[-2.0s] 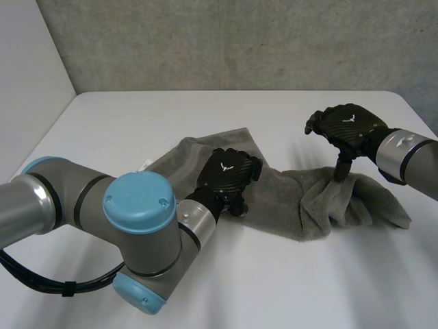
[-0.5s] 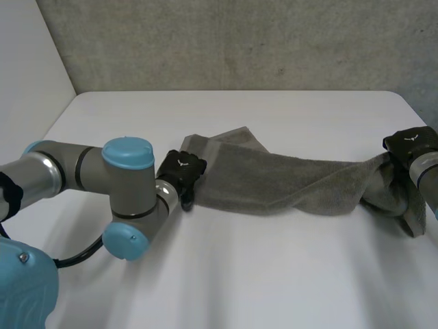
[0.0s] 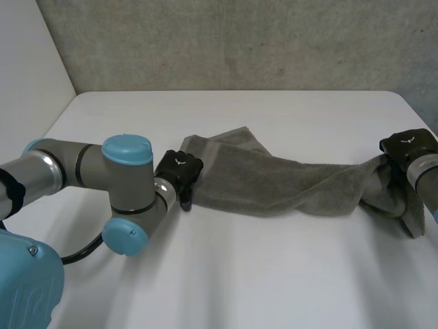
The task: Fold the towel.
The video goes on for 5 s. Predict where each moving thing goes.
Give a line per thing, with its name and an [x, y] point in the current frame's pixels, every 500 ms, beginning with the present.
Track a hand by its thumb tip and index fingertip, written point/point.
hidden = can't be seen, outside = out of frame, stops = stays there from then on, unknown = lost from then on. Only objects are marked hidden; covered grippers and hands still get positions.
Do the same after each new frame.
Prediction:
gray towel: [287, 180] [287, 181] [255, 138] [224, 94] [222, 108] [240, 159] [250, 189] [248, 186] stops
left black robot hand: [187, 209]/[196, 178] [185, 195]/[194, 175] [146, 128]/[154, 111] [107, 60]/[113, 46] [102, 72]/[108, 59] [119, 137]/[126, 122] [129, 172]/[136, 156] [128, 162]/[133, 147] stops
right black robot hand: [396, 174]/[385, 154] [394, 177]/[383, 157] [375, 110]/[365, 94] [357, 44]/[347, 32] [348, 62]/[338, 51] [346, 137]/[333, 124] [344, 199]/[325, 178] [342, 242]/[312, 202] [328, 257]/[297, 218] [322, 248]/[299, 222] [321, 252]/[298, 223]

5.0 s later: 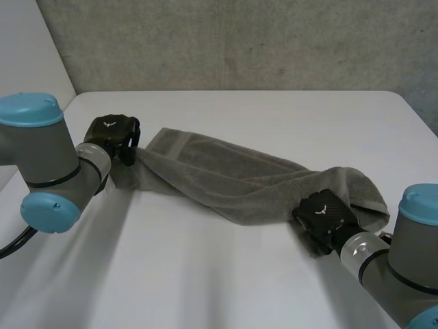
gray towel: [248, 185] [248, 185] [249, 183] [251, 177] [247, 158] [246, 91] [224, 146] [222, 144] [222, 55] [216, 151] [224, 183]
left black robot hand: [129, 163]/[135, 147] [129, 164]/[135, 147] [130, 165]/[135, 148] [133, 168]/[139, 151] [130, 134]/[137, 118] [110, 31]/[115, 22] [103, 125]/[110, 109] [92, 127]/[100, 112] outside [104, 141]/[111, 129] [77, 175]/[88, 152]
right black robot hand: [321, 252]/[298, 223] [320, 252]/[298, 223] [337, 228]/[319, 208] [395, 175]/[382, 156] [367, 154]/[351, 137] [362, 50]/[348, 34] [365, 122]/[348, 101] [375, 109]/[357, 91] [374, 7]/[363, 0] [345, 157]/[324, 140] [391, 199]/[366, 180]

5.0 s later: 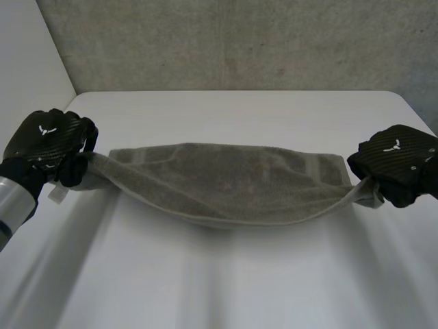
left black robot hand: [77, 175]/[88, 152] [90, 170]/[101, 149] [110, 164]/[119, 146] [122, 160]/[130, 142] [128, 157]/[136, 140] [126, 153]/[136, 133] [129, 150]/[140, 119] [131, 147]/[145, 105] [122, 168]/[138, 119] [111, 195]/[127, 141] [108, 202]/[124, 148]
right black robot hand: [391, 199]/[366, 180] [388, 185]/[365, 166] [361, 170]/[345, 147] [338, 177]/[321, 145] [307, 180]/[292, 160] [324, 161]/[315, 141] [337, 149]/[331, 119] [349, 137]/[346, 97] [353, 168]/[345, 128] [355, 210]/[341, 172] [357, 212]/[344, 177]

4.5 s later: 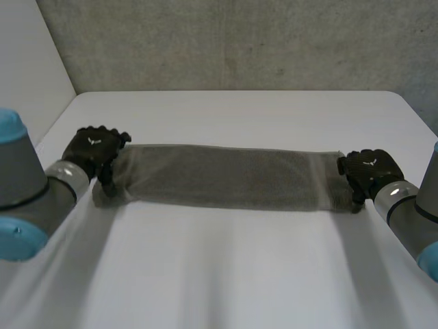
gray towel: [228, 178] [228, 178] [228, 178] [230, 178] [242, 179] [255, 179] [270, 178] [231, 186] [227, 186] [230, 189] [233, 192]
left black robot hand: [111, 195]/[127, 141] [108, 202]/[124, 148] [105, 210]/[121, 156] [103, 217]/[119, 163] [103, 218]/[119, 163] [103, 219]/[120, 164] [103, 189]/[118, 129] [131, 168]/[142, 101] [155, 174]/[171, 107] [158, 170]/[172, 100] [162, 165]/[172, 94]
right black robot hand: [355, 210]/[341, 172] [357, 212]/[344, 177] [360, 214]/[348, 182] [366, 212]/[355, 184] [386, 199]/[377, 175] [407, 185]/[398, 167] [400, 115]/[391, 98] [179, 202]/[159, 180] [258, 182]/[233, 133] [237, 196]/[213, 155] [217, 210]/[193, 177]

